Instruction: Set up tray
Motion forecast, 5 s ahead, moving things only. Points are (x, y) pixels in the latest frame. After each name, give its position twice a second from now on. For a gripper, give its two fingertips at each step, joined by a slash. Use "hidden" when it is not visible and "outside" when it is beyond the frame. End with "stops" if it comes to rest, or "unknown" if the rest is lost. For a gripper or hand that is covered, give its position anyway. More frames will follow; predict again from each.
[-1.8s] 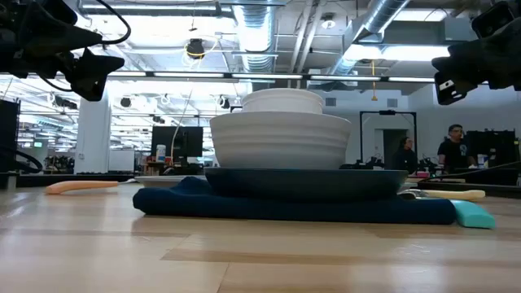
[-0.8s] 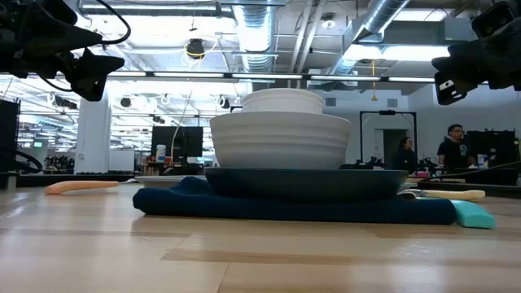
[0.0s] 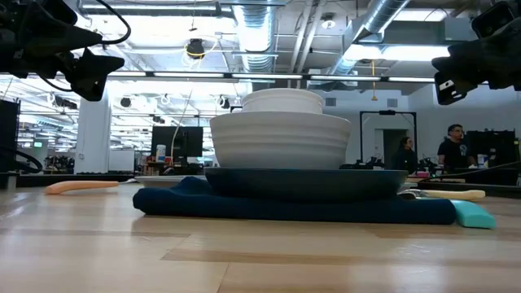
robot's left gripper: (123, 64)/(103, 45) (123, 64)/(103, 45) (123, 64)/(103, 45) (123, 64)/(103, 45) (125, 64)/(106, 47) (125, 63)/(106, 47) (126, 18)/outside (152, 8)/outside (225, 32)/(224, 18) (267, 61)/(259, 50) (273, 74)/(268, 64)
robot's right gripper: (447, 56)/(433, 65) (447, 56)/(433, 65) (447, 56)/(433, 65) (446, 52)/(432, 60) outside outside (394, 25)/(386, 35) (376, 46)/(371, 51) (370, 95)/(369, 102) (370, 94)/(369, 101) (382, 90)/(377, 90)

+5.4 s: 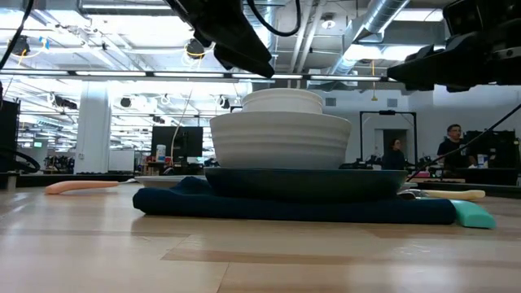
robot's left gripper: (273, 74)/(270, 62) (265, 67)/(249, 56) (263, 44)/(252, 35) (275, 40)/(270, 37) (295, 64)/(290, 64) (278, 79)/(275, 79) (254, 84)/(244, 81) (261, 90)/(249, 89) (260, 108)/(248, 107) (261, 113)/(251, 111) (257, 112)/(256, 112)

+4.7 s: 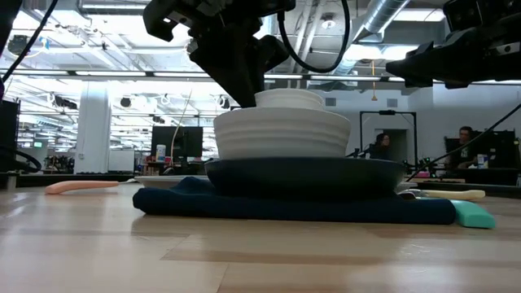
white mug: (284, 129) (277, 129) (269, 113) (262, 87) (242, 77) (210, 103) (201, 130) (207, 138) (204, 149) (200, 160) (201, 160)
robot's left gripper: (260, 112)/(253, 112) (257, 112)/(256, 112) (267, 98)/(266, 97) (261, 60)/(260, 60) (222, 56)/(221, 56) (209, 73)/(209, 73) (192, 120)/(192, 120) (190, 131)/(189, 131) (191, 135)/(190, 135) (191, 148)/(191, 148) (191, 148)/(191, 148)
robot's right gripper: (396, 66)/(387, 68) (396, 66)/(387, 68) (396, 66)/(387, 68) (396, 66)/(387, 68) (396, 66)/(387, 68) (396, 62)/(386, 64) (387, 67)/(379, 69) (380, 72)/(373, 74) stops

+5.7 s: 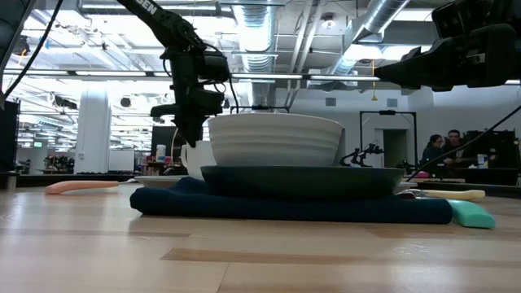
robot's left gripper: (193, 148)/(193, 148) (193, 148)/(191, 148) (194, 147)/(189, 148) (195, 146)/(188, 148) (193, 120)/(189, 120) (190, 73)/(190, 62) (184, 36)/(173, 22) outside (184, 16)/(178, 2) (190, 28)/(183, 16) (220, 55)/(215, 49)

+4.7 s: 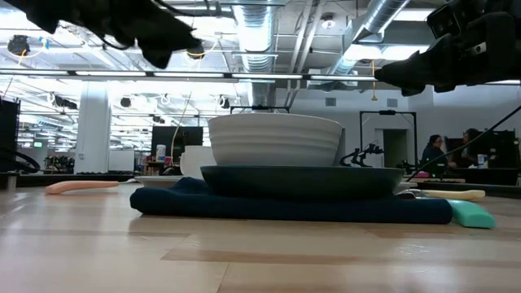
robot's left gripper: (201, 45)/(195, 36) (224, 50)/(220, 43) (220, 60)/(216, 53) (218, 64)/(214, 56) (216, 67)/(212, 60) (203, 88)/(198, 83) (200, 92)/(195, 87) (202, 88)/(197, 83) (208, 72)/(198, 72) (207, 76)/(194, 76) (225, 102)/(207, 106)
robot's right gripper: (381, 72)/(374, 76) (381, 72)/(374, 76) (386, 83)/(378, 86) (392, 88)/(380, 90) (354, 111)/(347, 115) (350, 141)/(349, 146) (364, 148)/(362, 153) (365, 147)/(363, 153) (367, 150)/(365, 156) (369, 152)/(367, 157) (372, 157)/(369, 161)

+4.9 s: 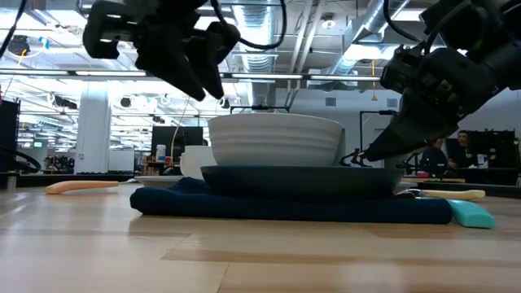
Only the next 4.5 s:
white ribbed bowl: (275, 148) (275, 148) (275, 148) (273, 147) (271, 146) (216, 120) (162, 93) (129, 113) (102, 144) (96, 156)
robot's left gripper: (222, 97)/(206, 100) (221, 116)/(202, 121) (219, 117)/(200, 122) (221, 140)/(200, 146) (221, 142)/(207, 146) (224, 113)/(223, 113) (104, 74)/(104, 74) (37, 114)/(37, 114) (30, 119)/(25, 118) (27, 120)/outside

